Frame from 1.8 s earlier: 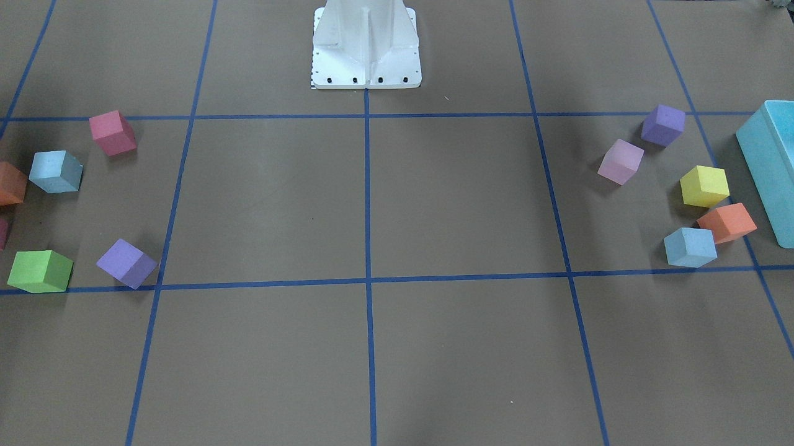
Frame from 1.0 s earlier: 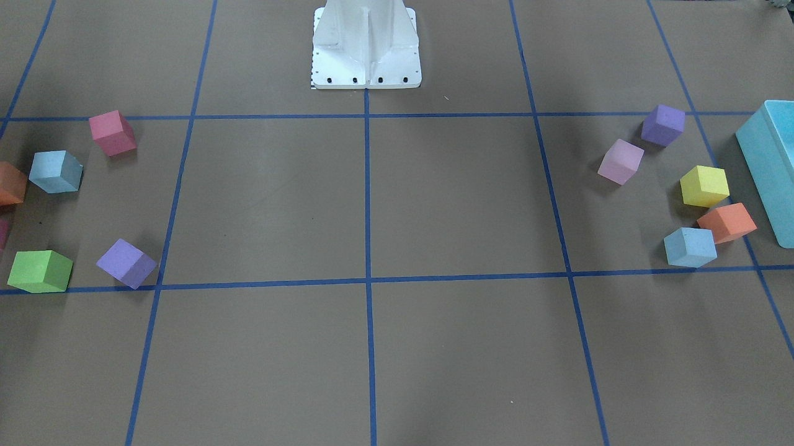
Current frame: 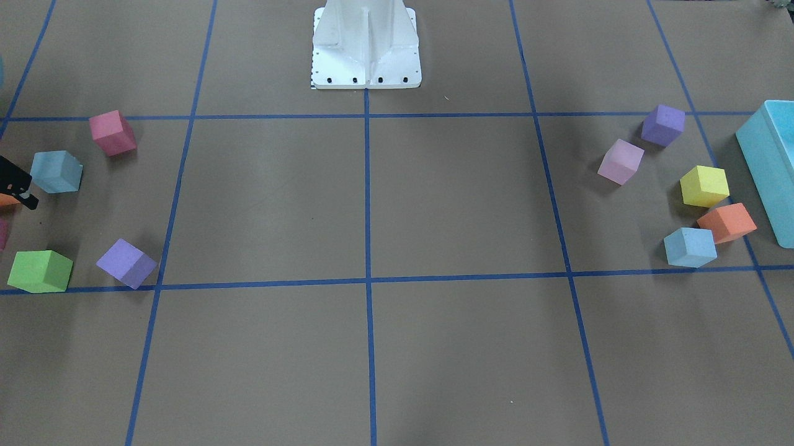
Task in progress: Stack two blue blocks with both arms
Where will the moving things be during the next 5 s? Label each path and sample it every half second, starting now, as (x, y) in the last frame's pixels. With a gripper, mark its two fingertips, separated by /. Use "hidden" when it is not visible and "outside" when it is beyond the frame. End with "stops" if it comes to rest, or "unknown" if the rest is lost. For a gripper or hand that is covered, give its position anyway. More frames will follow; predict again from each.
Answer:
robot's right gripper: (31, 207)/outside (50, 163)/(1, 172) (57, 147)/(10, 154) (59, 156)/(12, 163) (67, 161)/(21, 167) (69, 164)/(24, 170) (72, 168)/(27, 174) (78, 173)/(38, 178) (80, 176)/(52, 180) (84, 174)/(58, 179) (89, 179)/(62, 183)

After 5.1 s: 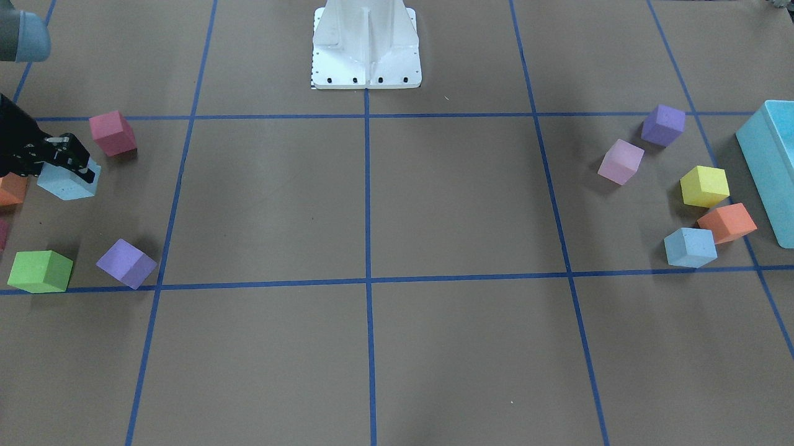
light blue block: (69, 177) (178, 171) (287, 166) (323, 177) (342, 192) (361, 208) (367, 212) stops
robot's left gripper: outside outside outside outside outside outside outside outside outside outside/(778, 208) (775, 247)/(732, 239)
robot's right gripper: (94, 181)/(66, 184) (189, 177)/(157, 179) (312, 168)/(282, 167) (356, 182)/(327, 181) (370, 205)/(343, 206) (376, 215)/(350, 217) (379, 214)/(353, 216) (385, 212)/(346, 215) (380, 215)/(335, 220) (290, 225)/(239, 235) (60, 223)/outside

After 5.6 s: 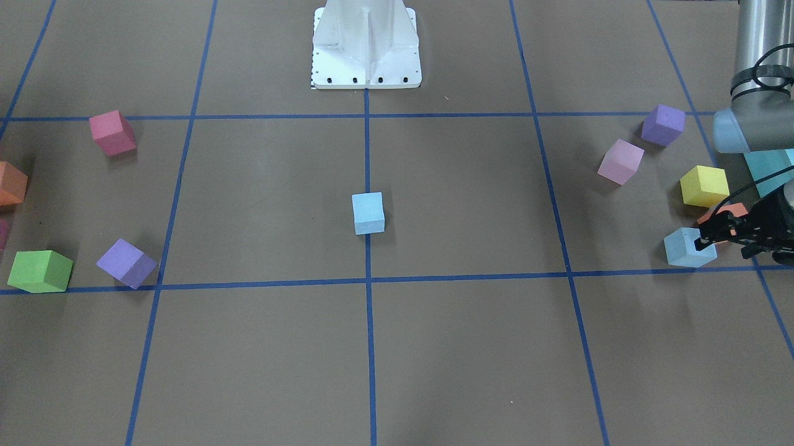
light blue block: (690, 247) (690, 247) (683, 246) (676, 245) (673, 244) (672, 243) (671, 243) (624, 233) (572, 221) (459, 194) (410, 188)
robot's left gripper: (742, 254)/(699, 247) (735, 261)/(693, 252) (712, 262)/(671, 255) (706, 260)/(666, 254) (701, 258)/(661, 252) (689, 255)/(653, 249) (678, 253)/(652, 248) (660, 251)/(636, 248) (579, 230)/(551, 232) (466, 200)/(439, 204) (391, 184)/(363, 189)

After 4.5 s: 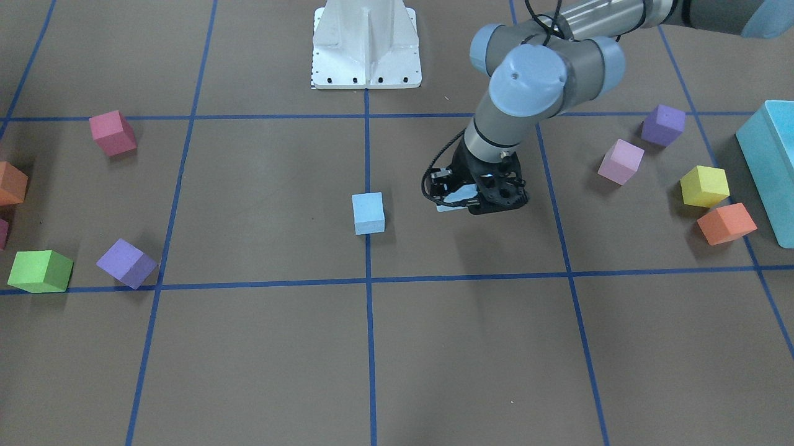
light blue block: (455, 193) (408, 188) (361, 182) (358, 185) (364, 189) (367, 194) stops
robot's left gripper: (463, 199)/(436, 203) (388, 184)/(361, 189) (362, 188)/(335, 193) (372, 194)/(344, 197) (377, 201)/(349, 204) (382, 209)/(354, 212) (382, 210)/(355, 213) (385, 210)/(354, 213) (390, 205)/(345, 209) (411, 200)/(361, 202) (575, 217)/(522, 211)

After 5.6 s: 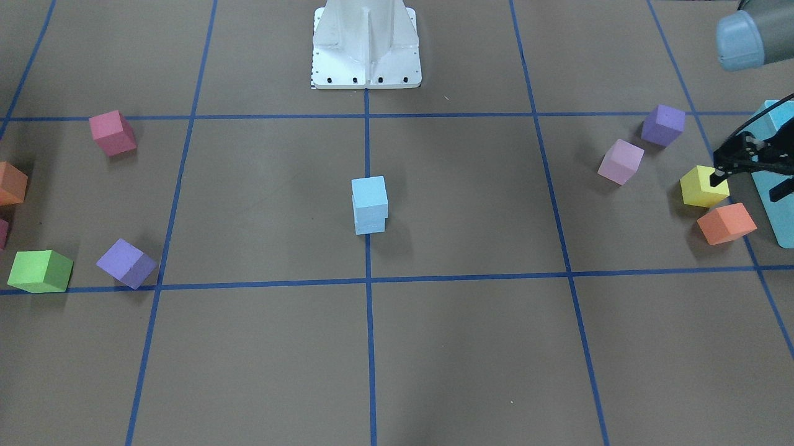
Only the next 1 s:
robot's left gripper: (766, 198)/(711, 184) outside outside

